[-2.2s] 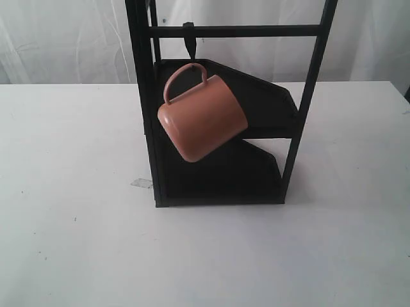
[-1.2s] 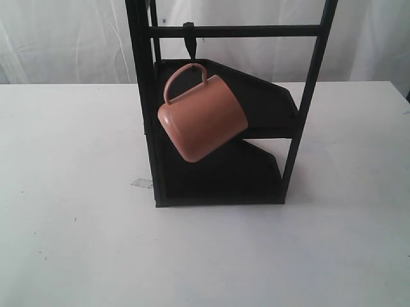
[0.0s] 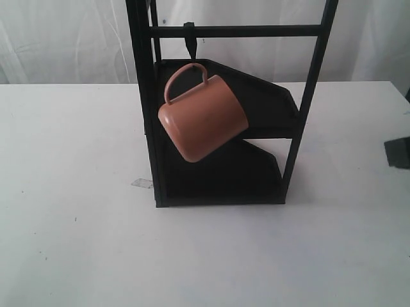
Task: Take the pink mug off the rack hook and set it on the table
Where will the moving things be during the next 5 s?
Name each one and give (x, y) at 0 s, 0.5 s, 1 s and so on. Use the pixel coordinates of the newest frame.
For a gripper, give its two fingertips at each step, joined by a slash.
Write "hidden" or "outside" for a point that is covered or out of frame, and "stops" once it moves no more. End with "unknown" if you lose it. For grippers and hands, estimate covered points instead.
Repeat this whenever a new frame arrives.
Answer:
pink mug: (202, 115) (202, 115) (202, 115) (202, 115) (202, 115) (202, 115) (201, 115) (199, 116) (196, 117) (193, 116) (185, 112)
robot's right gripper: (394, 159)/(394, 159) (274, 206)/(274, 206) (253, 155)/(253, 155) (251, 102)/(263, 91) (223, 119)/(243, 95) (221, 119)/(253, 85) (197, 151)/(222, 115) (192, 161)/(214, 123) (177, 140)/(202, 111) (182, 133)/(198, 116) (191, 123)/(192, 121)

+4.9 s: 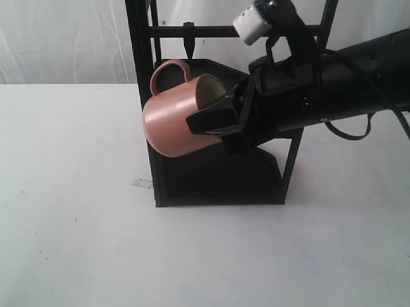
pink mug: (186, 112) (181, 110) (131, 122) (166, 238) (204, 254) (206, 243) (206, 223) (201, 226) stops
robot's right gripper: (190, 123)/(192, 121) (184, 121)/(186, 120) (147, 131)/(148, 129) outside/(124, 306) (203, 269)/(204, 265) (204, 266)/(206, 263) (184, 257)/(185, 254) (185, 259)/(187, 255) (197, 240)/(198, 237) (198, 245)/(199, 242) (192, 252)/(198, 238)

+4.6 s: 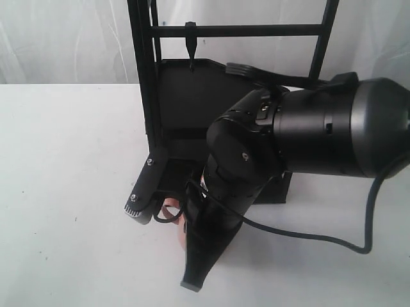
robot's right gripper: (198, 246)/(199, 243) (192, 254)/(198, 236) (184, 213)/(194, 195) (267, 250)/(267, 250) outside outside (384, 188)/(384, 188) (392, 133)/(392, 133) outside outside outside

